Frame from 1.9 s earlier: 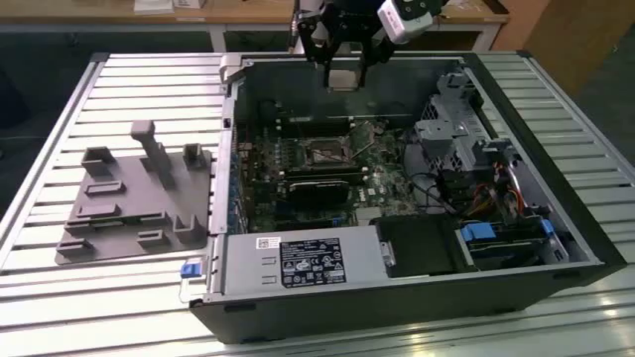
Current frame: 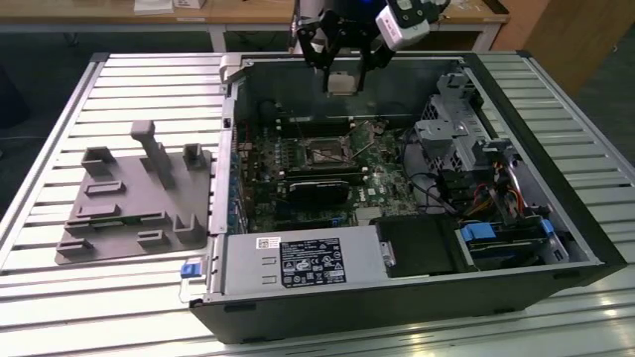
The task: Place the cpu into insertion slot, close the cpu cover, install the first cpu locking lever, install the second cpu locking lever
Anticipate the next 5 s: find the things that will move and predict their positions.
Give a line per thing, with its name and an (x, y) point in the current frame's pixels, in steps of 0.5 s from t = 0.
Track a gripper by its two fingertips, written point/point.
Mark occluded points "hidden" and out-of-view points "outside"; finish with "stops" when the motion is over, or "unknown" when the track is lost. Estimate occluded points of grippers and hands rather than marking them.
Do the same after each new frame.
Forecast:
silver square CPU: (342, 84) (341, 89) (341, 93) (340, 98) (339, 103) (338, 108) (338, 113) (337, 117) (336, 121) (335, 125) (334, 129)
gripper: (355, 98)/(327, 97) (354, 101)/(327, 101) (353, 106)/(326, 106) (352, 110)/(325, 110) (351, 114)/(325, 114) (350, 118)/(324, 118) (349, 122)/(324, 122) (349, 126)/(323, 126) (347, 129)/(322, 130) (346, 133)/(321, 134) (345, 137)/(320, 137)

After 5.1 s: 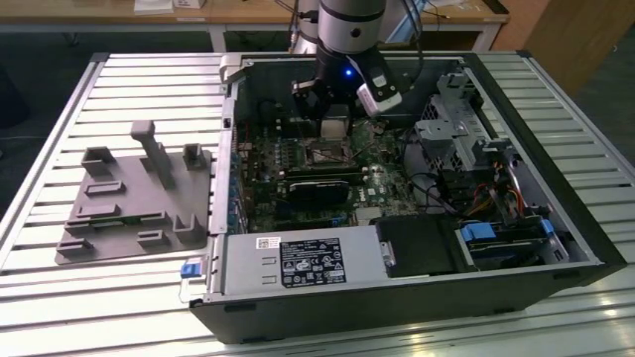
gripper: (345, 137)/(320, 138) (343, 140)/(319, 141) (343, 142)/(319, 143) (343, 144)/(319, 143) (344, 145)/(319, 143) (344, 146)/(320, 143) (345, 147)/(321, 142) stops

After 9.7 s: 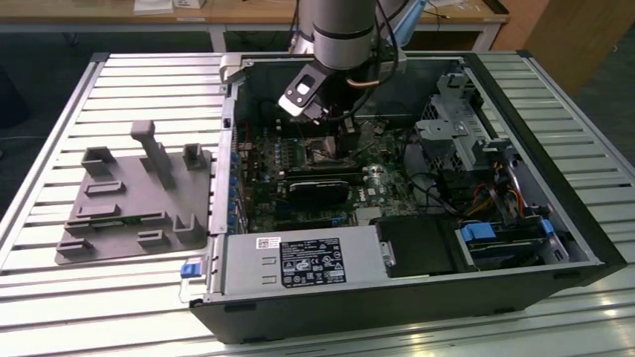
gripper: (340, 161)/(335, 143) (339, 159)/(334, 141) (338, 158)/(333, 141) (336, 158)/(331, 140) (333, 158)/(329, 140) (331, 158)/(327, 141) (329, 159)/(326, 142) (329, 161)/(326, 143) stops

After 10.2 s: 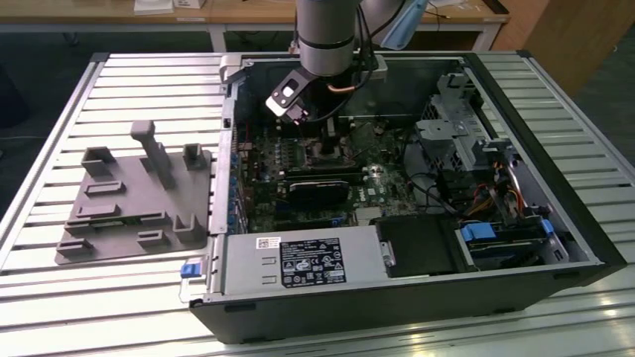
gripper: (327, 158)/(325, 146) (327, 154)/(326, 150) (326, 152)/(326, 152) (327, 152)/(327, 152) (329, 151)/(329, 151) (329, 147)/(329, 147) (330, 142)/(330, 142) (331, 137)/(331, 137) stops

